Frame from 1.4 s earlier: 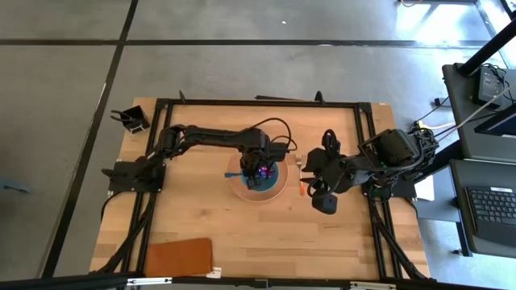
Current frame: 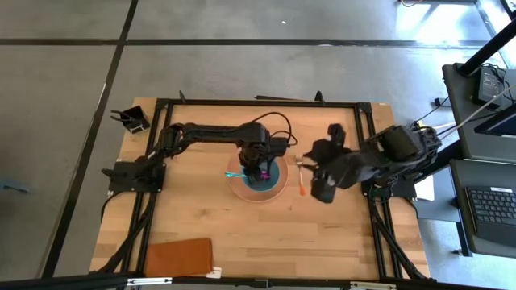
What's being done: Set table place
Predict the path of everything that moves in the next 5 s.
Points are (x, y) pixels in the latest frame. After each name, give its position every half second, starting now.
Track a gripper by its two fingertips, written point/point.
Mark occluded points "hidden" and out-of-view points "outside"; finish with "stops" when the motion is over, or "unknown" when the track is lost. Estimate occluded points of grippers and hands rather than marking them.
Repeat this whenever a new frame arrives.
robot's left gripper: (248, 170)/(249, 175) (250, 147)/(251, 150) (179, 103)/(179, 105) (135, 98)/(135, 99) (151, 126)/(151, 128) (170, 142)/(169, 145) (185, 155)/(183, 159) (190, 164)/(188, 167) (193, 171)/(192, 173) (199, 177)/(198, 177) (200, 178)/(200, 178)
robot's right gripper: (301, 168)/(303, 160) (329, 161)/(330, 152) (350, 140)/(351, 132) (354, 134)/(354, 128) (354, 141)/(353, 135) (349, 147)/(348, 142) (339, 157)/(338, 152) (334, 163)/(332, 159) (333, 164)/(332, 159) (327, 170)/(326, 165) (327, 170)/(326, 165)

